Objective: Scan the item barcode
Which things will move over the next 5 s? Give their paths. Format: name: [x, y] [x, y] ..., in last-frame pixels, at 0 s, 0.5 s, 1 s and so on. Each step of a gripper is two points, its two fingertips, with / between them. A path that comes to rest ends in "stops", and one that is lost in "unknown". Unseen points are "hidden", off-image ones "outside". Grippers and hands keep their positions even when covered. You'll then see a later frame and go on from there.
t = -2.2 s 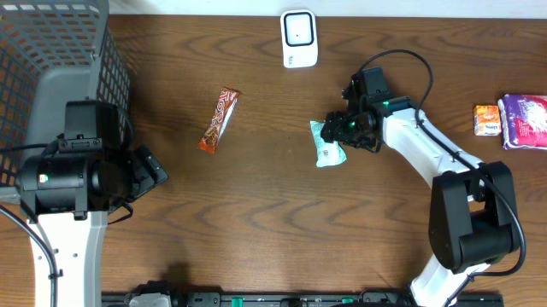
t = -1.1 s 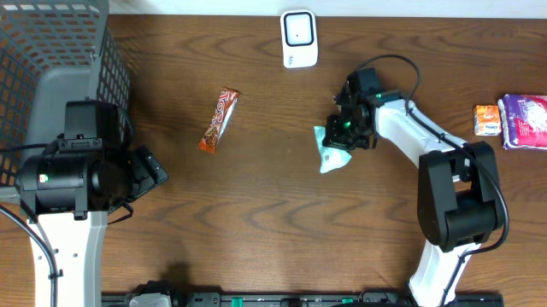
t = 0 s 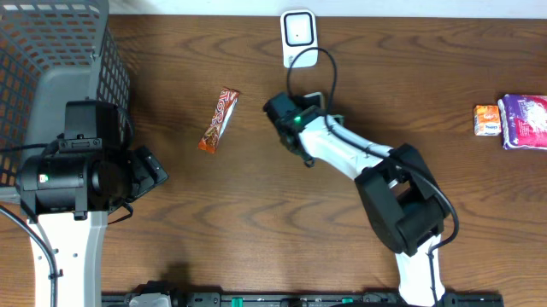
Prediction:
light teal packet: hidden [314, 145] [314, 145] [314, 145] [312, 144] [306, 132] [298, 114] [291, 96] hidden hidden hidden
right gripper: [306, 148]/[316, 135] [263, 131]/[285, 128] [285, 134]/[316, 131] [298, 145]/[325, 142] [303, 149]/[323, 147] [300, 138]/[315, 136] [293, 121]/[307, 119] [287, 104]/[298, 101] [295, 82]/[305, 80] [302, 60]/[312, 58] [309, 38]/[319, 36]

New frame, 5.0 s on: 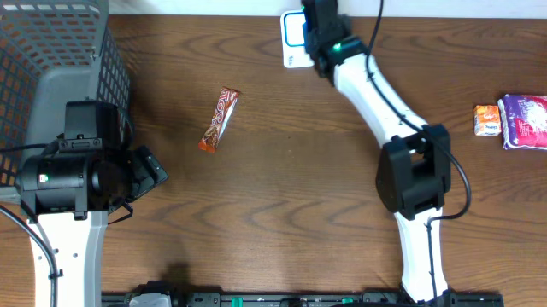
light teal packet: hidden [456, 70] [484, 96] [516, 126] [538, 153] [523, 165] [524, 167] hidden hidden hidden [524, 167]
right gripper: [309, 38]/[319, 36] [416, 61]/[427, 59] [471, 86]/[483, 84] [512, 114]/[518, 107] [541, 141]/[543, 131] [530, 156]/[532, 145] [525, 143]/[523, 125] [460, 91]/[478, 102] [390, 55]/[424, 86] [299, 81]/[330, 100] [208, 107]/[236, 114]

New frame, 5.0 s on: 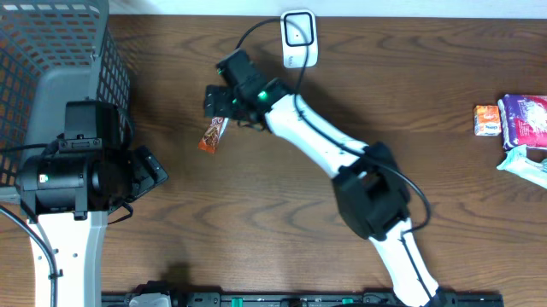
red-brown snack bar: [219, 120] [219, 120] [235, 97] [284, 48] [316, 37] [341, 38] [411, 53] [493, 87] [510, 108] [506, 122] [489, 127]
right gripper: [208, 107]/[236, 114] [211, 125]/[225, 129] [231, 103]/[241, 105] [279, 55]/[290, 57] [310, 45]/[320, 48] [334, 46]/[344, 48] [403, 56]/[413, 59] [484, 86]/[495, 88] [500, 104]/[511, 105] [496, 114]/[509, 115] [490, 101]/[504, 96]

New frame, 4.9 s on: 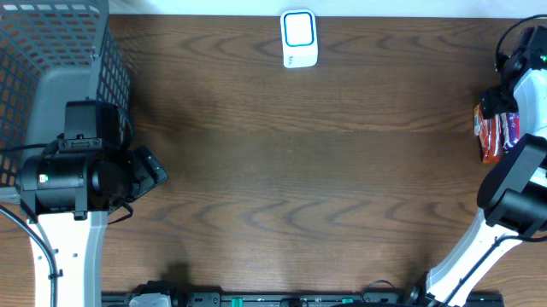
right gripper: [484, 111]/[500, 111] [514, 61]/[520, 34] [475, 90]/[474, 53] [447, 153]/[447, 113] [428, 196]/[432, 155] [421, 208]/[425, 168] [419, 211]/[423, 171] [418, 214]/[421, 175] [412, 222]/[412, 180] [405, 229]/[402, 185] [399, 237]/[392, 190]

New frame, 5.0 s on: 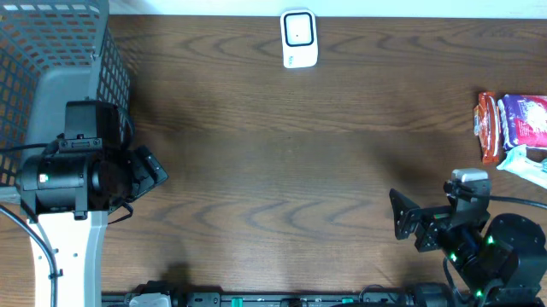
right gripper: [399, 237]/[392, 190] [397, 265]/[386, 220] [385, 239]/[413, 210] [375, 199]/[427, 181] [377, 186]/[428, 172] [384, 179]/[436, 171] [391, 173]/[443, 170] stops

